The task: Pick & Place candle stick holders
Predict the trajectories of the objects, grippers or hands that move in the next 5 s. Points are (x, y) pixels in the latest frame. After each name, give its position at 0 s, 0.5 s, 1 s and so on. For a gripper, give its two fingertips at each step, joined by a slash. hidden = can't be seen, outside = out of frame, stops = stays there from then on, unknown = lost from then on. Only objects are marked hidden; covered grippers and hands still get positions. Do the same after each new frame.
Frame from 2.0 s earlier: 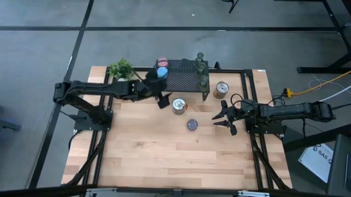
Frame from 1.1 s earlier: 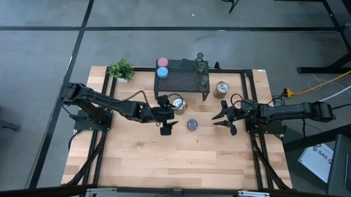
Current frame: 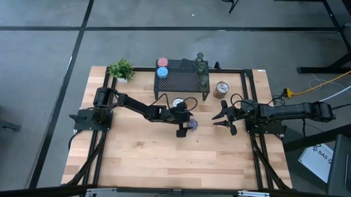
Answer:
purple patterned candle tin: (192, 125) (192, 125) (192, 125) (192, 125) (192, 125) (187, 125) (179, 126) (170, 126) (165, 126) stops
robot's left gripper: (193, 116)/(193, 128) (194, 117)/(194, 129) (194, 119)/(193, 131) (196, 115)/(197, 127) (195, 118)/(195, 129) (188, 124)/(187, 134) (172, 125)/(170, 136) (161, 123)/(160, 134) (161, 118)/(161, 130) (161, 121)/(162, 132) (164, 122)/(166, 134)

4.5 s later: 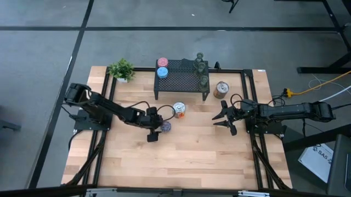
purple patterned candle tin: (166, 127) (166, 127) (166, 127) (166, 127) (166, 126) (166, 126) (166, 123) (166, 118) (164, 107) (162, 99) (161, 92)
robot's left gripper: (161, 121)/(162, 132) (164, 122)/(166, 134) (168, 120)/(168, 133) (172, 121)/(171, 134) (172, 120)/(172, 130) (172, 120)/(172, 129) (172, 119)/(173, 128) (172, 115)/(173, 125) (170, 104)/(172, 114) (166, 89)/(170, 98) (162, 79)/(168, 86)

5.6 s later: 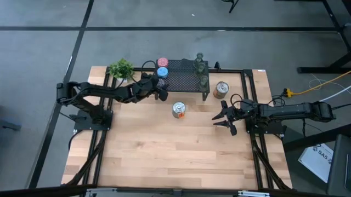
robot's left gripper: (162, 78)/(169, 84) (164, 78)/(170, 84) (164, 75)/(172, 83) (165, 75)/(173, 84) (171, 87)/(174, 100) (166, 72)/(172, 87) (172, 87)/(174, 101) (177, 106)/(176, 118) (177, 109)/(177, 120) (179, 110)/(177, 120) (179, 110)/(178, 118)

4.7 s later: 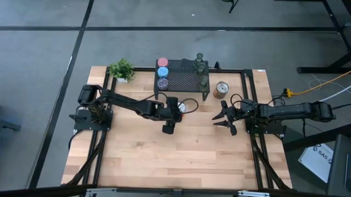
robot's left gripper: (180, 111)/(178, 120) (178, 110)/(178, 117) (176, 111)/(176, 118) (176, 111)/(176, 118) (176, 111)/(177, 118) (176, 110)/(177, 117) (179, 113)/(178, 119) (177, 112)/(176, 115) (178, 113)/(178, 115) (180, 115)/(180, 115) (181, 112)/(181, 112)

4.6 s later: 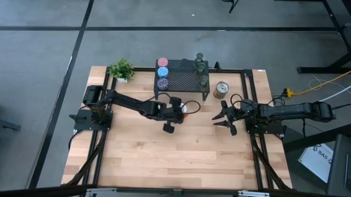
silver-lidded jar with orange tag: (181, 111) (182, 108) (186, 101) (189, 92) (185, 76) (182, 65) (181, 64) (181, 60) (182, 65) stops
robot's left gripper: (180, 115)/(180, 115) (182, 112)/(182, 112) (186, 108)/(186, 108) (188, 96)/(188, 96) (188, 80)/(188, 80) (182, 66)/(182, 66) (182, 64)/(182, 64) (183, 62)/(183, 62) (184, 68)/(184, 68) stops

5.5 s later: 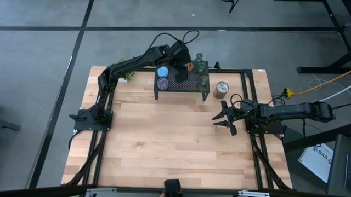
robot's left gripper: (185, 65)/(186, 68) (180, 66)/(181, 71) (171, 90)/(171, 94) (166, 109)/(167, 112) (166, 118)/(166, 121) (166, 118)/(166, 121) (167, 115)/(167, 118) stops
robot's right gripper: (213, 124)/(212, 120) (213, 124)/(212, 120) (213, 124)/(212, 120) (213, 122)/(212, 118) (211, 116)/(210, 111) (228, 92)/(231, 87) (233, 80)/(236, 76) (230, 76)/(233, 74) (226, 74)/(230, 72) (221, 81)/(224, 79) (221, 92)/(223, 90)

